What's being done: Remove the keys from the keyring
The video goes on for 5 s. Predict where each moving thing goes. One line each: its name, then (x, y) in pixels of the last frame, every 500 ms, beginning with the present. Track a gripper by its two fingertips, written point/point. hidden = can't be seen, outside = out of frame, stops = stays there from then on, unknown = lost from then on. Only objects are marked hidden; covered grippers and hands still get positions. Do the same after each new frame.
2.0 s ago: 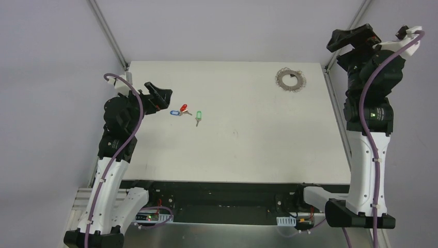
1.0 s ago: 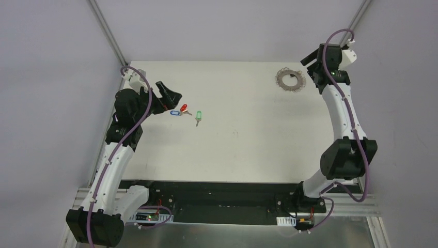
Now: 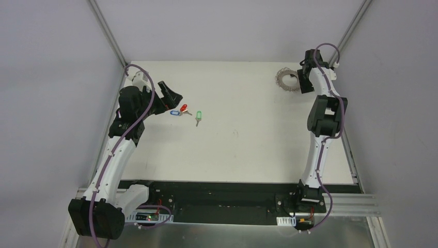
metal ring disc with keyrings: (290, 80) (288, 80) (287, 79) (287, 79) (287, 79) (285, 81) (265, 106) (243, 131) (243, 135) (238, 138) (236, 137)
key with yellow tag: hidden hidden hidden hidden hidden hidden hidden (251, 121) (254, 124) (250, 130) (248, 135)
key with black tag: (293, 75) (291, 75) (290, 75) (290, 75) (290, 75) (289, 76) (275, 100) (246, 121) (247, 127) (244, 133) (240, 138)
robot's left gripper: (165, 100)/(182, 95) (165, 100)/(182, 96) (165, 100)/(182, 96) (165, 101)/(182, 96) (165, 101)/(182, 96) (165, 101)/(182, 95) (168, 102)/(184, 97) (195, 113)/(209, 115) (211, 123)/(224, 130) (225, 127)/(234, 144) (232, 134)/(235, 140)
robot's right gripper: (301, 79)/(304, 91) (296, 87)/(296, 87) (291, 103)/(291, 104) (291, 77)/(294, 88) (290, 85)/(294, 95) (290, 91)/(290, 91) (273, 111)/(273, 111) (256, 128)/(256, 128) (256, 131)/(256, 131) (251, 132)/(251, 132) (246, 130)/(246, 130)

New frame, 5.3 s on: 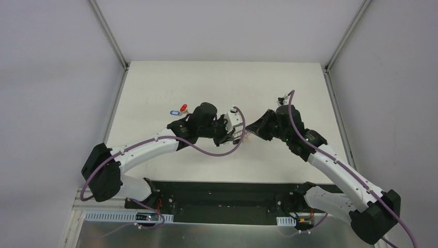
metal ring disc with keyrings: (235, 136) (233, 126) (231, 125) (237, 133) (238, 137) (237, 134) (237, 129) (234, 131) (231, 138) (225, 140) (220, 135)
key with yellow tag: (247, 138) (240, 132) (237, 129) hidden (249, 156) (249, 152) (245, 153) (242, 152) (243, 156) (239, 156) (236, 147)
key with black tag: (237, 141) (236, 133) (234, 130) hidden (247, 156) (247, 153) (243, 153) (240, 151) (240, 157) (235, 157) (232, 150)
robot's left gripper: (234, 135)/(235, 136) (229, 127)/(230, 129) (225, 124)/(226, 125) (232, 132)/(232, 133) (232, 136)/(232, 137) (226, 119)/(230, 131) (216, 109)/(225, 126) (223, 117)/(229, 134) (221, 115)/(226, 134) (228, 127)/(229, 137) (227, 128)/(227, 130)
robot's right gripper: (247, 128)/(247, 128) (249, 124)/(256, 128) (251, 134)/(264, 133) (246, 137)/(256, 128) (250, 138)/(252, 136) (249, 137)/(251, 134) (248, 133)/(251, 131) (244, 142)/(246, 139) (244, 146)/(246, 143) (237, 145)/(238, 142) (237, 144)/(244, 133)

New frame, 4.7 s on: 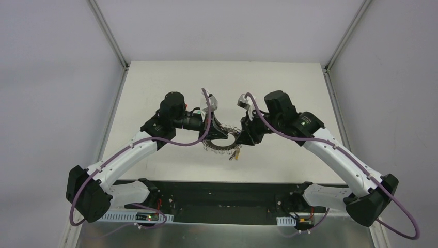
key with yellow tag: (237, 154) (235, 144) (234, 146) (237, 147) (239, 146) (238, 147) (238, 146) (240, 145) (241, 144) (244, 140) (243, 140)
key with black tag: (232, 156) (233, 147) (231, 148) (234, 152) (237, 153) (235, 150) (234, 148) (234, 149) (235, 150) (239, 144) (236, 151)
robot's left gripper: (229, 133)/(229, 134) (225, 127)/(226, 128) (225, 131)/(225, 132) (226, 132)/(226, 134) (226, 132)/(226, 134) (226, 132)/(226, 133) (226, 132)/(226, 134) (226, 132)/(226, 134) (226, 132)/(226, 133) (226, 130)/(226, 132) (224, 124)/(225, 128)
robot's right gripper: (236, 141)/(238, 138) (240, 146)/(248, 135) (240, 147)/(247, 137) (235, 148)/(239, 139) (239, 146)/(239, 146) (243, 145)/(243, 145) (237, 145)/(240, 140) (235, 145)/(237, 139) (241, 144)/(241, 144) (246, 140)/(246, 140) (246, 139)/(246, 139)

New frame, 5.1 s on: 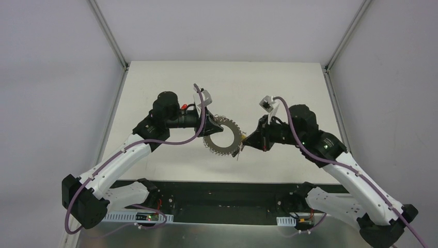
metal ring disc with keyrings: (222, 136) (220, 135) (227, 126) (231, 126) (234, 133) (230, 131) (224, 127) (228, 130) (227, 141) (230, 146) (233, 146)
key with yellow tag: (243, 140) (235, 154) (229, 138) (228, 123) (229, 123) (224, 125) (220, 125) (220, 123) (222, 126) (224, 131) (225, 133)
key with black tag: (235, 153) (235, 152) (233, 143) (229, 131) (234, 129) (227, 130) (223, 131) (225, 133) (227, 134) (229, 137) (231, 138)
robot's left gripper: (223, 123)/(224, 127) (211, 115)/(220, 124) (204, 108)/(217, 120) (211, 110)/(220, 124) (220, 115)/(224, 132) (220, 115)/(225, 133) (222, 121)/(225, 132) (224, 128)/(224, 129) (224, 129)/(224, 130) (226, 138)/(226, 139) (226, 139)/(226, 140)
robot's right gripper: (243, 142)/(243, 142) (233, 153)/(233, 153) (227, 137)/(227, 137) (234, 120)/(234, 120) (235, 121)/(235, 121) (227, 124)/(227, 124) (224, 124)/(224, 124) (224, 123)/(225, 124) (229, 123)/(234, 126) (238, 141)/(246, 132) (233, 151)/(239, 138)

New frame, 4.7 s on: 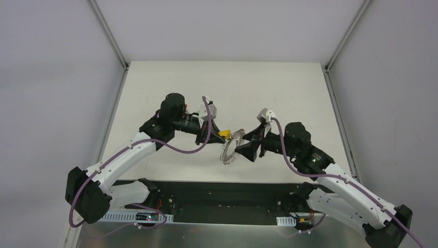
metal ring disc with keyrings: (233, 146) (233, 146) (231, 144) (229, 139) (234, 130) (232, 122) (229, 113) (227, 112) (225, 115) stops
key with yellow tag: (225, 134) (224, 133) (224, 133) (224, 133) (232, 137) (230, 132) (226, 124) (225, 120) stops
key with black tag: (230, 139) (231, 138) (232, 137) (232, 135) (234, 132) (231, 125) (228, 117) (226, 114) (221, 114) stops
robot's left gripper: (226, 139)/(226, 140) (226, 139)/(226, 140) (226, 139)/(226, 140) (226, 138)/(225, 139) (226, 130)/(225, 144) (225, 123)/(226, 140) (224, 122)/(226, 137) (223, 123)/(225, 132) (224, 120)/(227, 130) (224, 122)/(225, 123) (225, 122)/(225, 123)
robot's right gripper: (235, 149)/(242, 137) (233, 152)/(238, 138) (226, 151)/(232, 140) (232, 139)/(232, 139) (238, 133)/(239, 132) (236, 126)/(237, 124) (233, 116)/(233, 115) (232, 116)/(232, 114) (227, 117)/(228, 116) (226, 118)/(226, 117) (229, 117)/(229, 115)

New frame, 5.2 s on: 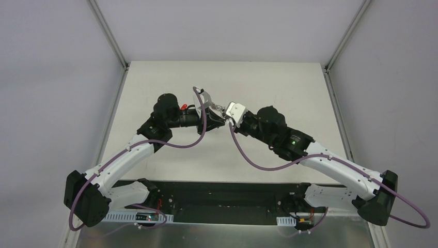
metal ring disc with keyrings: (224, 112) (230, 123) (222, 144) (229, 147) (230, 155) (227, 157) (227, 158) (231, 158) (227, 152) (216, 153) (220, 161)
key with black tag: (224, 116) (228, 126) (218, 141) (223, 143) (224, 151) (221, 151) (221, 152) (223, 151) hidden hidden (224, 151)
robot's left gripper: (225, 121)/(225, 122) (225, 122)/(225, 123) (227, 131)/(227, 132) (229, 136)/(229, 137) (231, 142)/(231, 143) (231, 147)/(231, 148) (230, 150)/(230, 151) (229, 146)/(229, 147) (229, 145)/(229, 146) (217, 143)/(217, 144) (218, 141)/(218, 142)
robot's right gripper: (230, 116)/(231, 115) (236, 125)/(237, 123) (238, 142)/(241, 136) (235, 144)/(237, 139) (233, 143)/(236, 136) (231, 150)/(232, 142) (230, 148)/(230, 148) (233, 150)/(233, 150) (234, 154)/(240, 140) (232, 152)/(241, 138) (223, 160)/(230, 145)

